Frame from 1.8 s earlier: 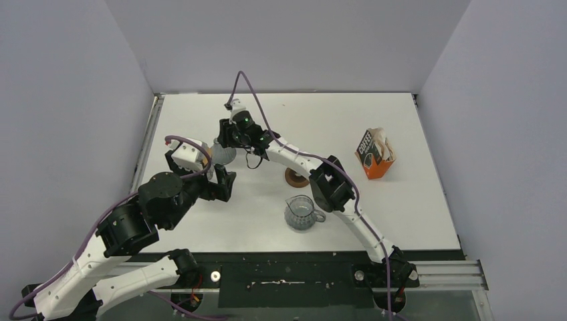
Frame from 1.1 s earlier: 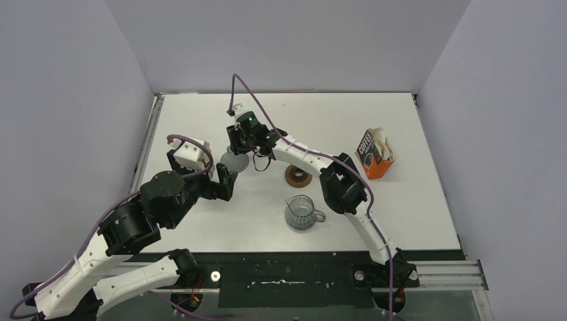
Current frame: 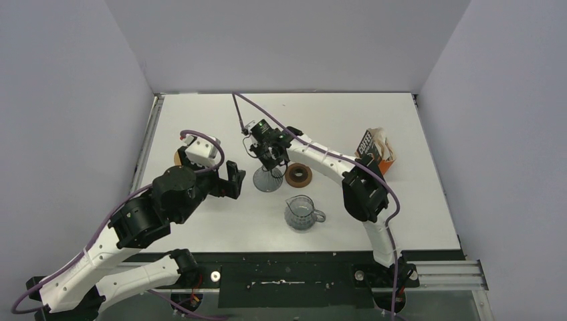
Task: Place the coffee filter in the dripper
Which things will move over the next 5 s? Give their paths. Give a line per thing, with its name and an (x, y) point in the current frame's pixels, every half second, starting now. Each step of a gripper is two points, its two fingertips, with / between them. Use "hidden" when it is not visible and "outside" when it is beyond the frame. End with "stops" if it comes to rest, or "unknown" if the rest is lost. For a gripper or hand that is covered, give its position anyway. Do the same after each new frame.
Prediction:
ribbed glass dripper cone: (268, 178) (279, 168) (291, 158) (298, 151) (294, 149) (287, 150) (287, 152) (286, 154) (286, 157) (287, 161) (292, 172)
robot's left gripper: (215, 160)/(245, 171) (218, 160)/(247, 170) (234, 163)/(262, 173) (245, 159)/(267, 160) (264, 156)/(274, 153) (274, 151)/(276, 149) (276, 150)/(277, 150) (277, 151)/(277, 151) (277, 154)/(277, 154) (276, 156)/(277, 156) (289, 171)/(290, 172)
robot's right gripper: (267, 167)/(270, 165) (273, 164)/(275, 162) (289, 152)/(291, 151) (313, 145)/(316, 144) (312, 147)/(314, 146) (305, 149)/(306, 148) (304, 149)/(305, 148) (304, 150)/(305, 149) (307, 156)/(312, 152) (317, 151)/(329, 145) (315, 145)/(330, 140)

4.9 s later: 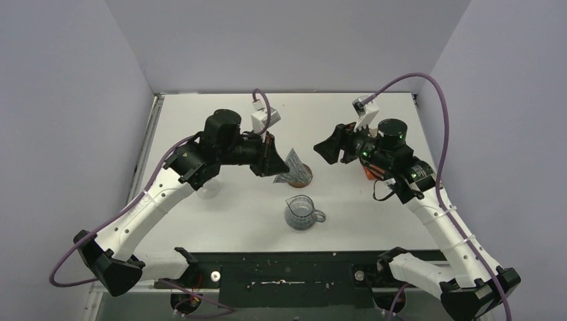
ribbed glass dripper cone: (291, 170) (292, 188) hidden hidden hidden hidden (280, 182) (289, 185) (298, 187) (306, 184) (319, 175)
robot's left gripper: (288, 168)/(289, 169) (290, 192)/(291, 194) (285, 195)/(286, 198) (282, 196)/(282, 199) (282, 197)/(282, 199) (283, 197)/(283, 200) (282, 190)/(282, 202) (284, 179)/(287, 201) (274, 157)/(285, 176) (281, 162)/(291, 170) (285, 169)/(296, 173)
robot's right gripper: (315, 146)/(330, 140) (307, 153)/(319, 148) (302, 168)/(312, 165) (288, 180)/(297, 177) (290, 179)/(296, 177) (293, 178)/(294, 177) (293, 178)/(295, 177) (300, 177)/(302, 176) (312, 178)/(314, 178) (317, 179)/(319, 178) (333, 169)/(335, 168)

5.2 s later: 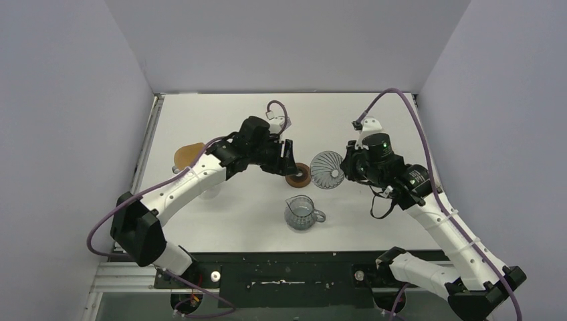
brown wooden ring holder: (299, 176) (299, 176) (299, 176) (299, 176) (299, 174) (298, 174) (292, 169) (286, 158) (285, 151) (287, 149) (290, 147)
robot's left gripper: (286, 168)/(297, 171) (290, 167)/(300, 169) (292, 167)/(300, 169) (292, 170)/(299, 172) (293, 170)/(297, 171) (294, 170)/(295, 170) (286, 168)/(287, 168) (276, 152)/(278, 153) (278, 147)/(279, 147) (281, 146)/(282, 146) (284, 143)/(285, 144)
robot's right gripper: (342, 165)/(345, 165) (348, 167)/(351, 167) (349, 167)/(352, 166) (350, 167)/(353, 166) (351, 167)/(353, 167) (350, 167)/(352, 167) (349, 168)/(352, 168) (352, 169)/(354, 170) (349, 170)/(351, 171) stops

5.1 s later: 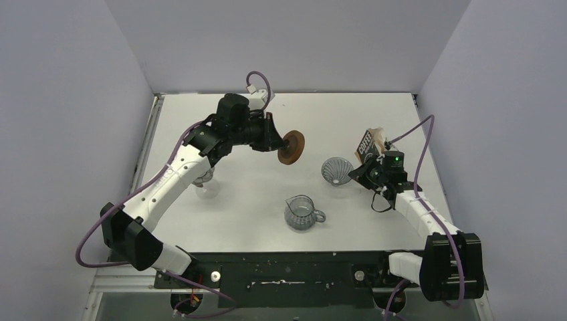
brown wooden ring holder: (291, 147) (294, 147) (298, 147) (299, 151) (292, 151) (283, 155) (278, 157) (279, 159) (282, 160) (287, 162) (300, 166)
robot's left gripper: (284, 144)/(285, 144) (287, 145)/(288, 145) (293, 145)/(294, 145) (298, 149)/(298, 149) (294, 149)/(293, 149) (286, 153)/(285, 153) (284, 154)/(283, 154) (283, 156)/(282, 155) (286, 156)/(279, 154) (290, 154)/(284, 154) (296, 154)/(296, 153)
robot's right gripper: (350, 174)/(352, 175) (350, 175)/(353, 177) (349, 173)/(356, 178) (349, 150)/(357, 156) (319, 142)/(326, 141) (300, 150)/(299, 135) (289, 161)/(284, 145) (288, 156)/(286, 152) (289, 157)/(288, 152) (303, 156)/(303, 152) (322, 149)/(325, 147)

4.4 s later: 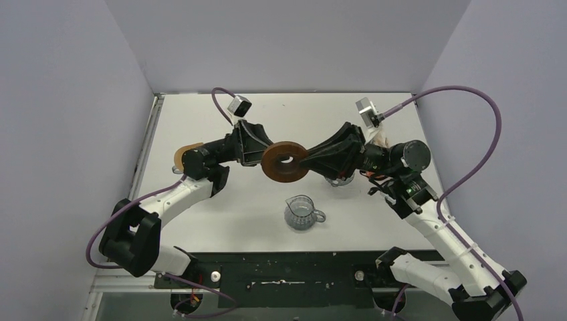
brown wooden ring holder: (285, 161) (297, 165) (310, 169) (313, 178) (305, 194) (300, 201) (299, 204) (299, 205) stops
robot's left gripper: (289, 155)/(281, 154) (296, 155)/(295, 154) (285, 153)/(290, 152) (283, 170)/(290, 171) (281, 183)/(290, 186) (277, 196)/(287, 198) (279, 205)/(289, 207) (281, 206)/(291, 208) stops
robot's right gripper: (300, 159)/(299, 154) (319, 149)/(322, 146) (324, 157)/(328, 156) (319, 174)/(321, 174) (312, 188)/(313, 189) (305, 198)/(307, 199) (305, 200)/(307, 201) (307, 201)/(308, 202) (307, 202)/(311, 205) (308, 200)/(313, 203) (310, 195)/(315, 198)

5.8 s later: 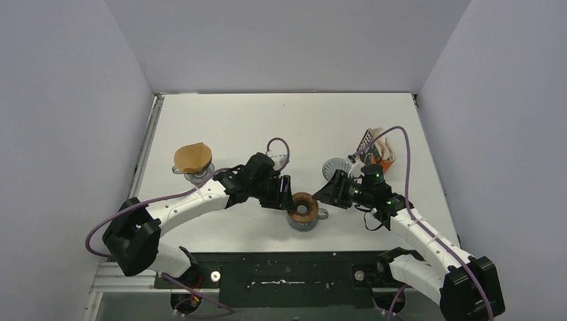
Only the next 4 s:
robot's left gripper: (285, 208)/(295, 209) (289, 207)/(299, 208) (288, 203)/(298, 204) (278, 198)/(289, 200) (266, 177)/(280, 180) (251, 164)/(267, 168) (247, 163)/(262, 166) (246, 166)/(262, 169) (247, 167)/(263, 171)
robot's right gripper: (314, 196)/(321, 199) (315, 197)/(323, 200) (319, 191)/(327, 194) (332, 171)/(345, 174) (345, 170)/(359, 175) (348, 177)/(359, 184) (348, 175)/(355, 181) stops

